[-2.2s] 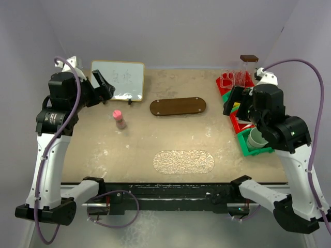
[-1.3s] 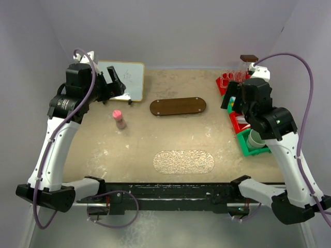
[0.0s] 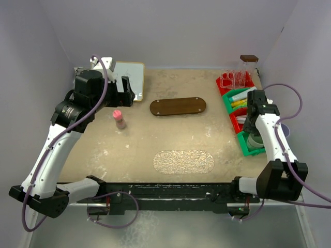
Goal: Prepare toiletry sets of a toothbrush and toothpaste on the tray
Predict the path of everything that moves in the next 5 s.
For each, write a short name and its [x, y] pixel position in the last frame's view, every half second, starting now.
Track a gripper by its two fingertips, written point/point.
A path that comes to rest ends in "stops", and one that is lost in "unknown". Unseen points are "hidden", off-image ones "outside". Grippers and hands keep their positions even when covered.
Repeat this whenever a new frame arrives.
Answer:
pale green cup: [257, 139] [259, 133] [262, 126] [236, 107] [189, 95] [166, 98] [163, 101] [161, 100] stops
robot's left gripper: [113, 94]/[134, 95] [112, 94]/[134, 96] [112, 94]/[134, 95] [114, 95]/[135, 95] [113, 95]/[135, 94] [106, 102]/[129, 99] [103, 101]/[126, 99] [102, 100]/[125, 98] [102, 98]/[125, 97] [105, 98]/[128, 97] [108, 98]/[130, 97]
robot's right gripper: [249, 133]/[254, 135] [252, 133]/[252, 133] [260, 124]/[260, 124] [231, 95]/[231, 95] [178, 88]/[178, 88] [160, 95]/[160, 95] [156, 99]/[156, 99] [155, 100]/[155, 99] [152, 94]/[161, 89] [212, 76]/[226, 77] [225, 79]/[237, 82]

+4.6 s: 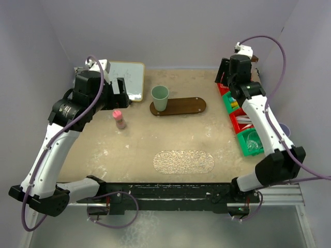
clear acrylic toothbrush holder: [233, 80] [233, 80] [233, 80] [231, 75] [208, 88] [173, 106] [158, 94] [152, 96] [148, 99] [149, 97] [151, 95]
robot's left gripper: [106, 99]/[128, 98] [108, 98]/[130, 97] [107, 95]/[129, 94] [106, 94]/[129, 94] [117, 99]/[137, 96] [128, 112]/[138, 99] [135, 110]/[139, 95] [140, 106]/[143, 96] [139, 112]/[142, 96] [141, 111]/[143, 100] [142, 112]/[144, 102]
robot's right gripper: [220, 75]/[234, 78] [228, 82]/[239, 85] [229, 78]/[234, 80] [228, 73]/[228, 73] [208, 85]/[208, 85] [172, 108]/[172, 108] [155, 93]/[155, 93] [145, 98]/[145, 98] [145, 100]/[145, 100] [146, 100]/[146, 100] [147, 96]/[147, 96]

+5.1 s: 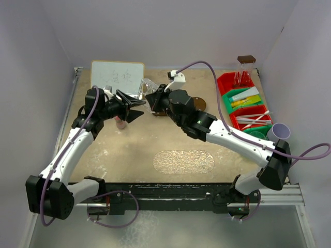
clear acrylic toothbrush holder: [151, 95] [146, 95] [142, 101] [148, 124] [152, 131] [153, 132] [154, 132] [183, 115] [189, 100] [184, 97] [179, 99]
robot's left gripper: [143, 111]/[145, 103] [147, 107]/[147, 105] [138, 109]/[139, 107] [138, 120]/[140, 120] [145, 122]/[146, 123] [145, 122]/[146, 123] [145, 121]/[148, 123] [133, 104]/[150, 109] [133, 99]/[152, 102] stops
robot's right gripper: [147, 96]/[147, 96] [143, 97]/[143, 97] [149, 114]/[161, 112] [175, 109]/[186, 107] [160, 116]/[163, 116] [156, 123]/[157, 124] [158, 127]/[158, 127] [194, 115]/[194, 115] [192, 94]/[192, 94] [187, 91]/[187, 91] [184, 95]/[184, 95]

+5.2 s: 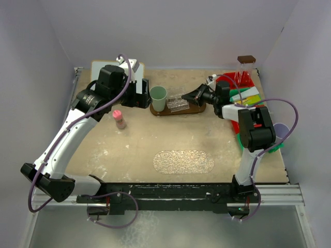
lavender cup: [278, 133] [278, 133] [278, 133] [278, 133] [278, 133] [279, 132] [280, 128] [281, 123] [271, 113] [219, 93] [201, 92]
robot's left gripper: [132, 97]/[152, 100] [132, 97]/[152, 100] [132, 97]/[152, 100] [133, 97]/[152, 100] [135, 101]/[153, 105] [139, 105]/[156, 109] [140, 106]/[156, 109] [140, 107]/[156, 110] [140, 107]/[157, 109] [136, 104]/[154, 105] [133, 100]/[152, 101]
robot's right gripper: [182, 97]/[182, 97] [182, 100]/[182, 100] [183, 103]/[183, 104] [191, 104]/[198, 108] [252, 119]/[270, 125] [266, 123]/[281, 132] [266, 124]/[272, 128] [273, 126]/[273, 126] [270, 102]/[270, 102] [211, 86]/[211, 86] [195, 90]/[195, 90]

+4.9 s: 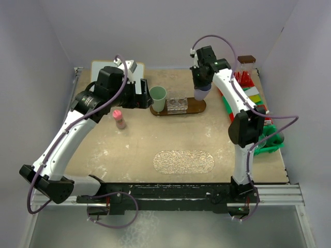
robot's right gripper: [196, 88]/[196, 88] [194, 92]/[194, 92] [193, 93]/[194, 93] [197, 91]/[206, 90] [227, 114]/[242, 116] [231, 111]/[242, 117] [243, 91]/[251, 100] [253, 92]/[261, 99] [254, 96]/[260, 102] [255, 98]/[258, 101] [255, 98]/[257, 100]

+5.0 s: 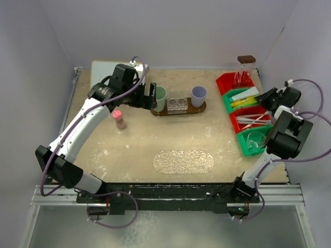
lime green toothpaste tube: [247, 102] [245, 102] [245, 101] [225, 86] [182, 85] [177, 83] [174, 83] [173, 85] [173, 87] [173, 91] [172, 94]
robot's left gripper: [139, 102]/[157, 106] [138, 101]/[156, 105] [134, 101]/[151, 105] [134, 104]/[152, 107] [135, 105]/[152, 108] [133, 105]/[151, 108] stops
robot's right gripper: [255, 98]/[257, 100] [255, 96]/[255, 96] [254, 96]/[254, 96] [236, 80]/[236, 80] [183, 77]/[183, 77] [176, 78]/[176, 78] [174, 77]/[174, 77] [173, 78]/[173, 78] [173, 80]/[173, 80] [172, 84]/[172, 84] [170, 86]/[170, 86]

